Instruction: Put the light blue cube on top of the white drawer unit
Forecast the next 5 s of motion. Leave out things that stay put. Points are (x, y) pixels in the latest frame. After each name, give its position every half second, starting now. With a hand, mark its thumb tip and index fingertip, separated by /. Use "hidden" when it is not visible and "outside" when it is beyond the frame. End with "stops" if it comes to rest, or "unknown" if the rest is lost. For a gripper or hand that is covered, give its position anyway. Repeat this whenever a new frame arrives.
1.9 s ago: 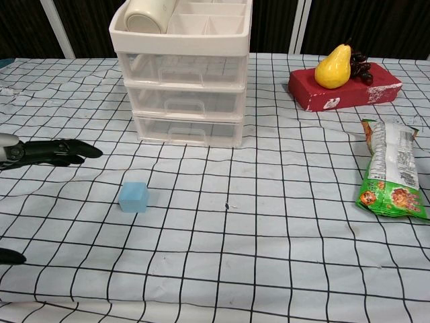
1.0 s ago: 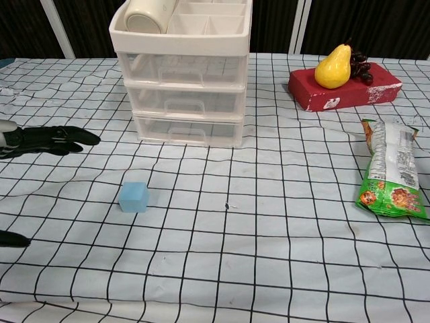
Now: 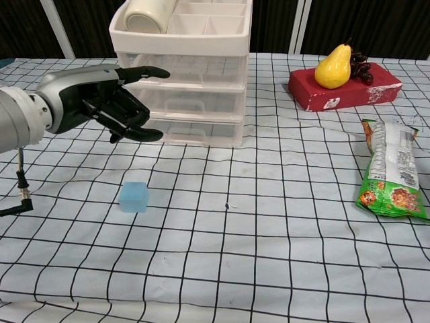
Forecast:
clear plastic drawer: (185, 59) (185, 59) (185, 59) (187, 59) (189, 58) (190, 61) (187, 68) (187, 68) (187, 68) (186, 70) (180, 80)
five-fingered robot hand: (163, 135)/(169, 75) (176, 132)/(179, 78) (190, 131)/(190, 80) (200, 132)/(200, 83) (208, 132)/(206, 83) (206, 136)/(208, 88) (181, 147)/(193, 108) (161, 131)/(182, 65) (137, 107)/(154, 46) (129, 118)/(142, 73) (116, 125)/(131, 86)

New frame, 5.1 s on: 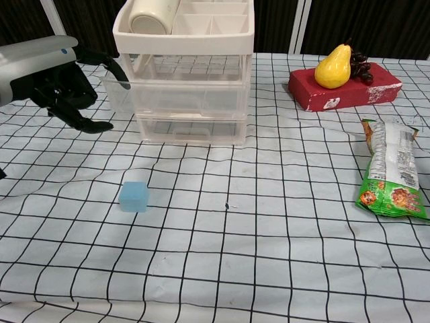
light blue cube: (134, 197) (134, 197) (134, 197) (134, 197) (134, 197) (140, 195) (140, 195) (140, 194) (140, 184) (140, 166) (156, 101)
five-fingered robot hand: (113, 126)/(129, 87) (105, 133)/(126, 43) (47, 186)/(81, 114) (69, 199)/(92, 150) (107, 201)/(121, 165) (130, 207)/(140, 174) (134, 210)/(145, 178) (138, 205)/(148, 173) (137, 193)/(145, 169) (136, 176)/(144, 152) (150, 114)/(158, 81)

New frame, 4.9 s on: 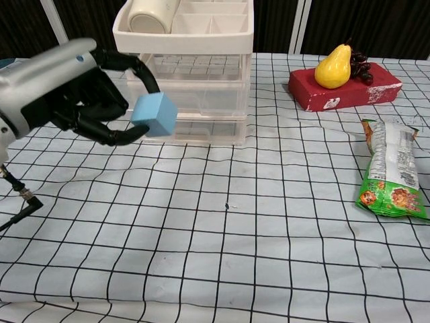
light blue cube: (155, 114) (163, 49) (170, 55) (169, 91) (169, 91) (170, 89) (173, 81) (177, 72) (179, 67) stops
clear plastic drawer: (177, 83) (177, 83) (177, 83) (177, 83) (177, 83) (178, 81) (182, 73) (186, 63) (189, 58) stops
five-fingered robot hand: (148, 127)/(157, 94) (159, 63)/(163, 27) (167, 66)/(171, 36) (169, 77)/(171, 37) (158, 95)/(147, 92) (168, 141)/(158, 138) (183, 129)/(174, 126) (190, 115)/(182, 111) (186, 107)/(179, 104) (126, 111)/(140, 74) outside

